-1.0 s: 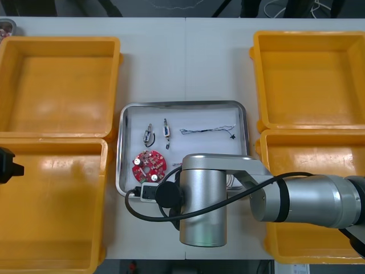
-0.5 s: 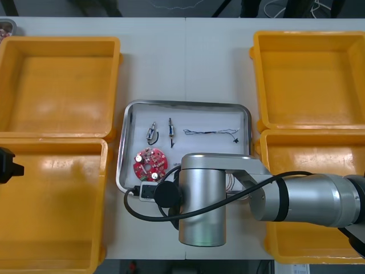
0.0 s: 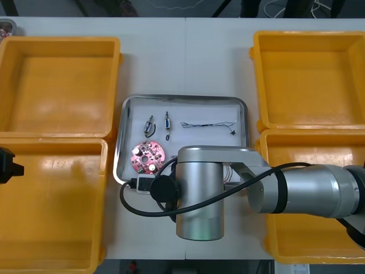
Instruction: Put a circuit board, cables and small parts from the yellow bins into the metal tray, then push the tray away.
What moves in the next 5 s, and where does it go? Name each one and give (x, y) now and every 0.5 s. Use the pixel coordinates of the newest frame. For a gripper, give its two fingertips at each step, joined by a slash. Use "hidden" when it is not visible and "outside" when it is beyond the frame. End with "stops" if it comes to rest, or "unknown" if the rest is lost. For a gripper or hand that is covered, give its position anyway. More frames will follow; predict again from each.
metal tray: (182, 140) (180, 123) (184, 104) (186, 87) (186, 75) (185, 66) (186, 62) (186, 58) stops
robot's right gripper: (180, 188)/(180, 182) (180, 167)/(180, 162) (184, 146)/(184, 142) (185, 126)/(185, 122) (185, 112)/(186, 108) (185, 103)/(185, 99) (185, 95)/(185, 91) (186, 105)/(188, 88) (186, 118)/(191, 99) (218, 133)/(228, 115) (247, 119)/(263, 105)

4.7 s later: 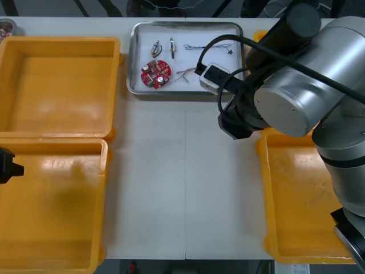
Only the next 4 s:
robot's right gripper: (226, 124)/(239, 107) (258, 118)/(277, 109) (291, 140)/(311, 134) (323, 148)/(344, 145) (331, 157)/(353, 155) (334, 158)/(356, 156) (339, 164)/(362, 164) stops

